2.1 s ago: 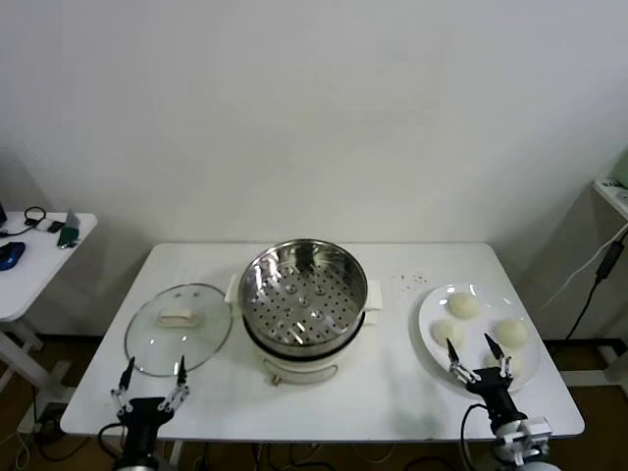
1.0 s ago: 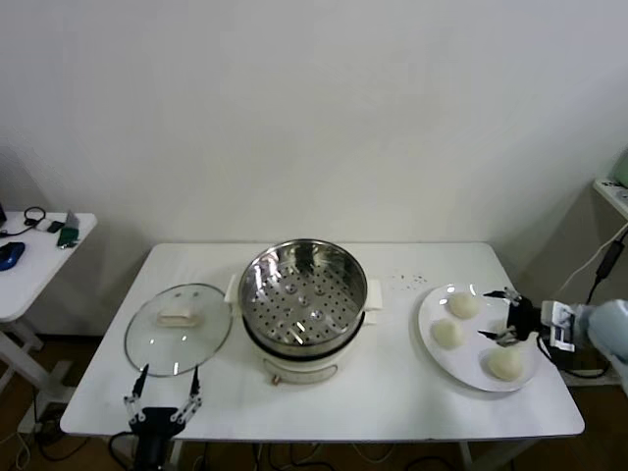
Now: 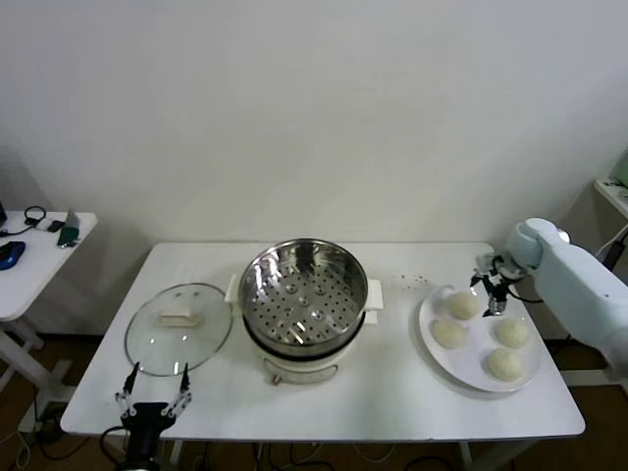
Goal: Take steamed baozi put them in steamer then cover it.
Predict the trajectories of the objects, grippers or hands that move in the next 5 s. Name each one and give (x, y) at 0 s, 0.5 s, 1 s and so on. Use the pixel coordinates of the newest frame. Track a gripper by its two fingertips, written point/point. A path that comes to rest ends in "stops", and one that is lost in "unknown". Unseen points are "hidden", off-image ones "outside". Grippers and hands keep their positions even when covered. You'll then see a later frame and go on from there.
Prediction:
white baozi: (464, 305) (463, 305) (463, 304) (452, 283) (422, 234) (341, 235) (306, 265) (307, 275) stops
robot's left gripper: (138, 365)/(185, 366) (138, 368)/(184, 368) (135, 371)/(182, 371) (132, 376)/(179, 375) (128, 380)/(176, 379) (126, 388)/(174, 386) (123, 392)/(172, 391) (120, 394)/(169, 392) (119, 394)/(168, 393) (123, 390)/(172, 389) (124, 388)/(173, 387)
robot's right gripper: (471, 289)/(483, 320) (459, 293)/(470, 322) (459, 295)/(470, 320) (456, 274)/(470, 299) (396, 222)/(420, 242) (317, 241)/(349, 248) (291, 269)/(324, 269) (293, 280)/(327, 277) (299, 272)/(335, 271) (339, 245)/(372, 264) (411, 255)/(428, 287)

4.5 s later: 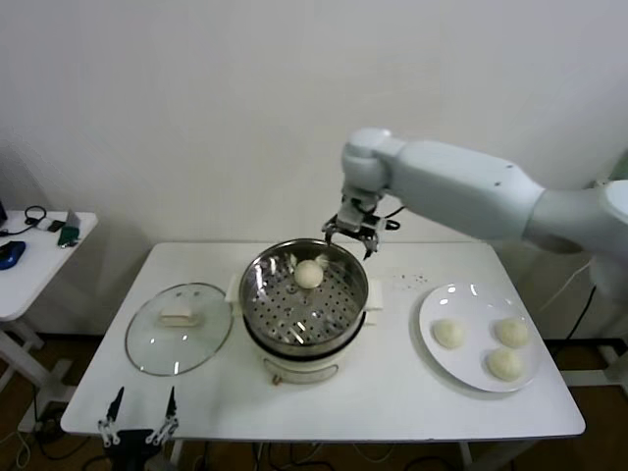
white baozi: (448, 333) (448, 333) (448, 333) (448, 333) (448, 333) (428, 295) (408, 257) (344, 242) (290, 274) (276, 300) (279, 303)
robot's left gripper: (123, 390)/(172, 389) (124, 388)/(173, 387) (121, 396)/(170, 393) (118, 400)/(167, 397) (117, 402)/(166, 397) (113, 403)/(163, 398) (120, 399)/(170, 395) (129, 395)/(178, 393) (128, 392)/(178, 390) stops
robot's right gripper: (339, 245)/(372, 264) (411, 255)/(428, 287) (444, 298)/(455, 331) (446, 315)/(455, 347) (446, 320)/(454, 349) (444, 310)/(450, 337) (409, 244)/(413, 271) (332, 230)/(336, 259) (284, 271)/(289, 300) (276, 290)/(282, 319) (277, 285)/(285, 318)

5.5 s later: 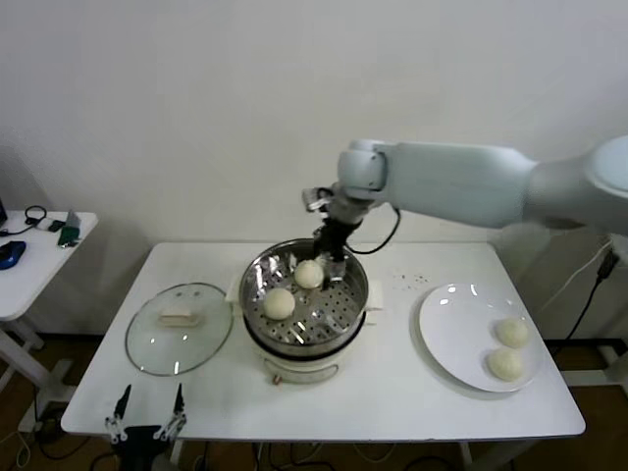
white baozi: (504, 363) (504, 363) (504, 363) (504, 363) (504, 363) (496, 348) (452, 291) (390, 263) (327, 287) (305, 322) (304, 327)
robot's right gripper: (324, 258)/(334, 291) (419, 277)/(432, 312) (473, 322)/(488, 358) (497, 342)/(513, 378) (500, 350)/(515, 383) (491, 340)/(505, 368) (442, 278)/(465, 300) (374, 255)/(406, 267) (308, 286)/(340, 288) (292, 323)/(325, 321) (290, 326)/(330, 323)

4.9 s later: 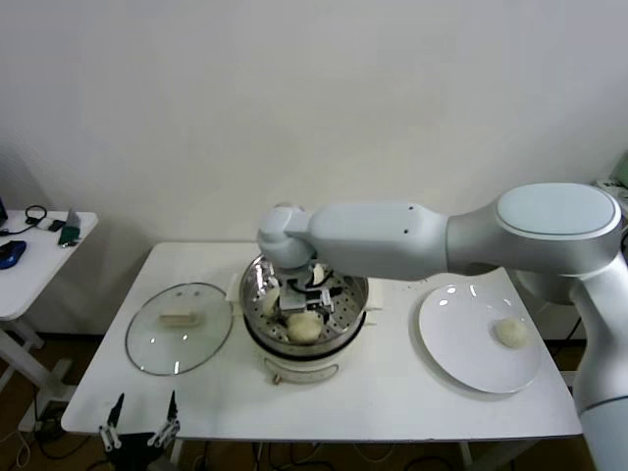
white baozi: (511, 333) (511, 333) (511, 333) (511, 333) (511, 333) (511, 333) (511, 331) (471, 289) (421, 237) (355, 254) (339, 270)
robot's left gripper: (123, 397)/(172, 394) (124, 397)/(174, 393) (129, 393)/(178, 391) (130, 393)/(179, 391) (130, 396)/(179, 392) (130, 397)/(179, 394) (127, 397)/(176, 394) (132, 395)/(181, 392) (144, 389)/(193, 388) stops
robot's right gripper: (289, 328)/(329, 325) (301, 299)/(341, 303) (375, 251)/(405, 276) (462, 278)/(479, 311) (502, 310)/(518, 343) (510, 318)/(524, 350) (511, 322)/(522, 349) (492, 293)/(498, 319) (423, 229)/(424, 254) (352, 240)/(354, 267) (338, 271)/(342, 298)

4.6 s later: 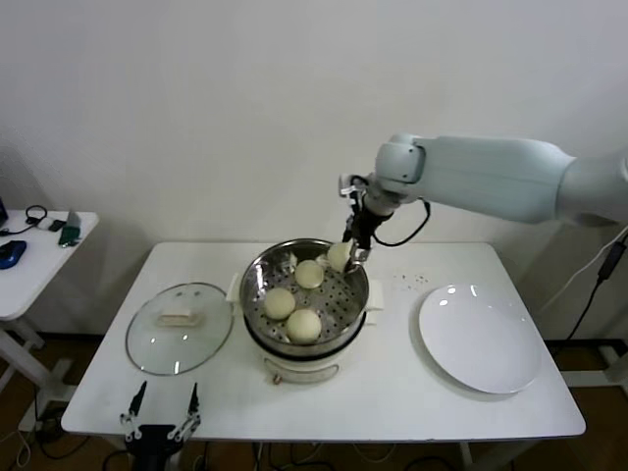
white baozi: (341, 257) (338, 273) (335, 290) (334, 296) stops
robot's left gripper: (146, 385)/(194, 385) (144, 385)/(192, 386) (143, 384)/(192, 384) (143, 381)/(191, 381) (146, 375)/(194, 377) (148, 361)/(196, 368) (137, 337)/(177, 355) (155, 315)/(170, 340) (167, 311)/(173, 335) (176, 304)/(179, 327) (175, 293)/(177, 316)
robot's right gripper: (346, 246)/(348, 273) (338, 274)/(342, 301) (338, 276)/(344, 307) (339, 259)/(345, 291) (344, 224)/(337, 260) (395, 198)/(369, 224) (449, 227)/(416, 240) (493, 268)/(458, 274) (501, 286)/(464, 291) (502, 293)/(464, 298) (498, 299)/(461, 305)

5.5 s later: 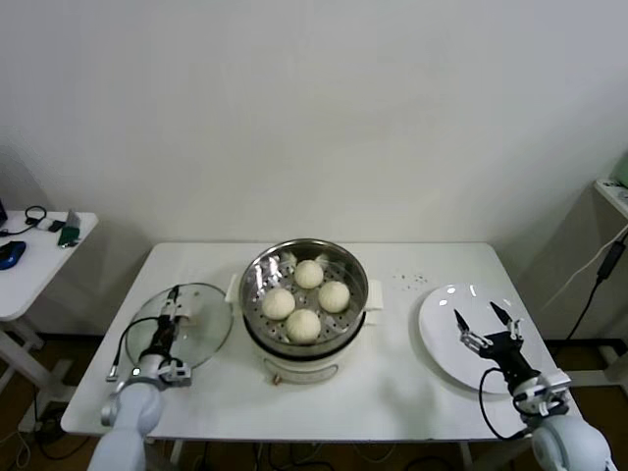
glass lid with white handle: (179, 329) (177, 328) (164, 324) (143, 312) (142, 298) (195, 284) (253, 282) (278, 285) (304, 287) stops
robot's left gripper: (175, 288)/(178, 309) (178, 296)/(179, 305) (169, 296)/(169, 298) (145, 282)/(146, 284) (125, 262)/(127, 265) (180, 245)/(181, 247) (257, 241)/(258, 244) (298, 248)/(299, 251) (302, 250)/(302, 253) (303, 252)/(303, 254) (303, 256)/(303, 259)
robot's right gripper: (494, 304)/(458, 311) (492, 306)/(455, 313) (492, 306)/(455, 314) (494, 302)/(457, 310) (488, 300)/(453, 309) (481, 297)/(446, 306) (490, 301)/(455, 310) (499, 304)/(463, 312) (500, 304)/(464, 313) stops

